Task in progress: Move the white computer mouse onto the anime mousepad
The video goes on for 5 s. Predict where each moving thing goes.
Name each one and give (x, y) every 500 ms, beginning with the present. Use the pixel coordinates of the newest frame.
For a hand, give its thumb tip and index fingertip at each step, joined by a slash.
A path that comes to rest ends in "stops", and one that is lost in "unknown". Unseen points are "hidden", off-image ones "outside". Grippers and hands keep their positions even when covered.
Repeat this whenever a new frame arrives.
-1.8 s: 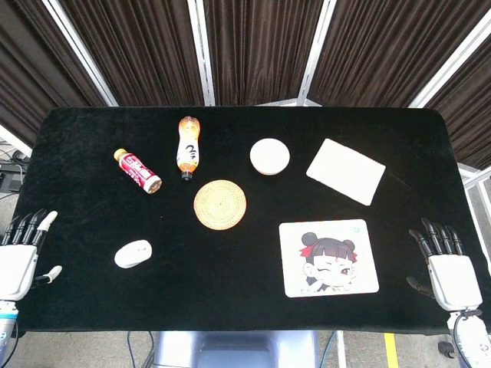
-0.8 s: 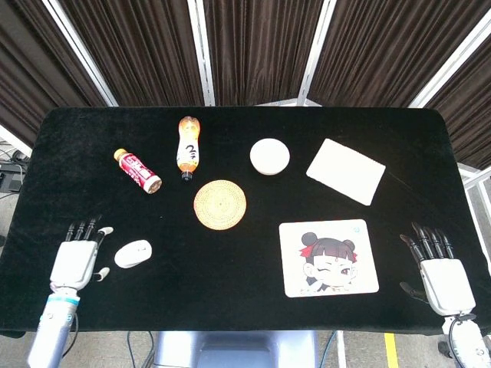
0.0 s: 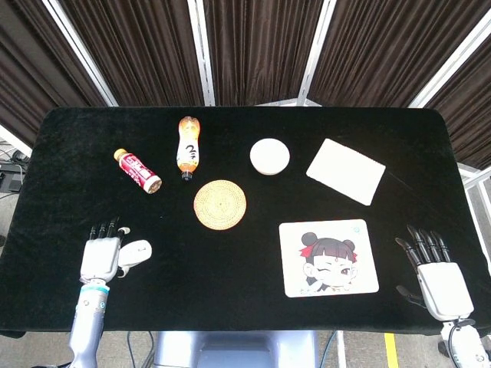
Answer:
white computer mouse: (133, 254) (133, 254) (136, 252) (151, 239) (182, 217) (221, 210) (243, 217) (249, 219) stops
left robot hand: (121, 276)/(128, 231) (124, 276)/(130, 233) (128, 275)/(133, 232) (142, 262)/(149, 218) (169, 239)/(182, 197) (206, 229)/(225, 192) (230, 234)/(253, 197) (222, 237)/(246, 190) (168, 242)/(180, 191) (85, 263)/(81, 208) (62, 273)/(52, 218)
right robot hand: (397, 287)/(396, 239) (397, 287)/(396, 240) (397, 287)/(396, 240) (400, 285)/(400, 238) (408, 281)/(411, 234) (422, 276)/(428, 229) (426, 274)/(435, 226) (425, 274)/(433, 226) (417, 277)/(422, 229) (400, 279)/(403, 230) (356, 270)/(357, 221)

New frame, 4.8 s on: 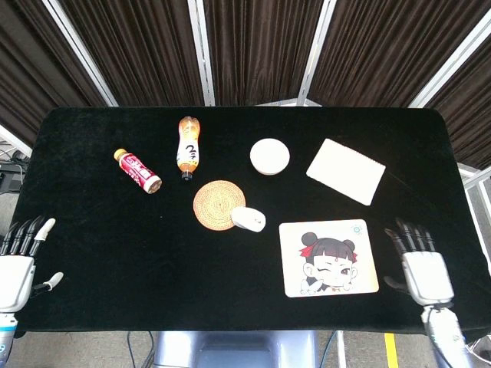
white computer mouse: (249, 219) (249, 219) (249, 219) (249, 219) (249, 219) (249, 219) (249, 217) (263, 211) (299, 229) (323, 252) (330, 257)
left robot hand: (62, 274)/(54, 219) (61, 272)/(51, 217) (60, 270)/(47, 215) (61, 268)/(49, 213) (63, 266)/(51, 212) (65, 268)/(55, 213) (67, 269)/(58, 214) (68, 269)/(61, 214) (72, 271)/(67, 216) (76, 273)/(72, 219) (78, 275)/(74, 221)
right robot hand: (384, 278)/(385, 229) (313, 258)/(314, 209) (268, 247)/(270, 201) (252, 241)/(257, 198) (246, 237)/(252, 198) (243, 234)/(248, 201) (244, 230)/(250, 202) (260, 224)/(265, 195) (297, 243)/(299, 213) (324, 266)/(321, 235) (331, 269)/(327, 238)

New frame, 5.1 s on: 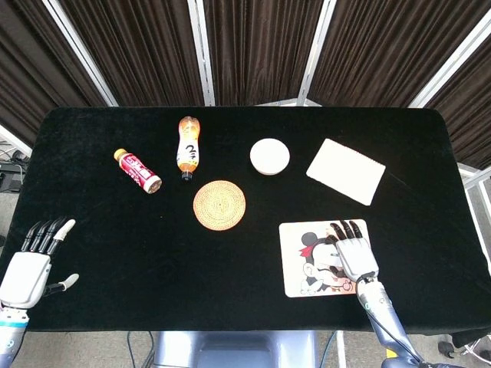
white computer mouse: (330, 257) (330, 258) (330, 258) (330, 258) (328, 255) (328, 248) (327, 246) (321, 243) (316, 241) (311, 241) (310, 241)
right robot hand: (331, 268)/(328, 238) (331, 270)/(325, 235) (338, 269)/(334, 227) (335, 269)/(331, 228) (335, 265)/(331, 224) (338, 258)/(338, 215) (339, 254)/(341, 209) (334, 248)/(336, 204) (329, 242)/(331, 199) (326, 240)/(328, 197) (335, 232)/(337, 190)

